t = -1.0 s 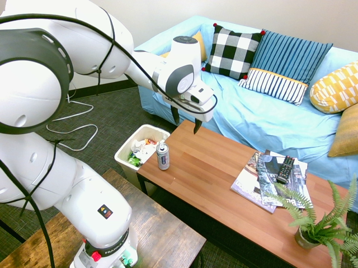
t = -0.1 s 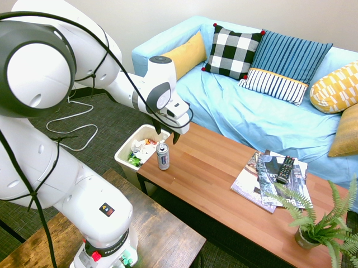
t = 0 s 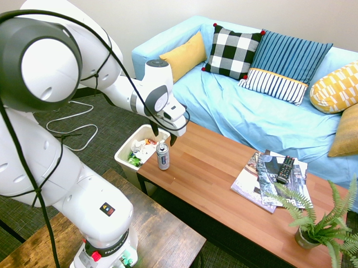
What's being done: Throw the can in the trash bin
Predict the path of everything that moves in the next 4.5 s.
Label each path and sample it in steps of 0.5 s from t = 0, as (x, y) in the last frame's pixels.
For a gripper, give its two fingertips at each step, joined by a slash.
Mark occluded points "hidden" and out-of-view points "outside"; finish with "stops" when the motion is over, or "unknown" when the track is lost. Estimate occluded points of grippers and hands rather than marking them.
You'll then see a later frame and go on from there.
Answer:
silver drink can: (163, 156) (163, 156) (163, 156) (163, 156) (163, 156) (163, 157) (160, 152) (154, 142) (150, 140) (147, 138)
gripper: (174, 144)/(160, 135) (166, 150)/(153, 141) (170, 154)/(158, 145) (171, 160)/(160, 151) (170, 161)/(159, 152) (170, 161)/(159, 152) (168, 158)/(160, 152) (149, 135)/(143, 132) (143, 136)/(138, 134) (147, 140)/(143, 138)

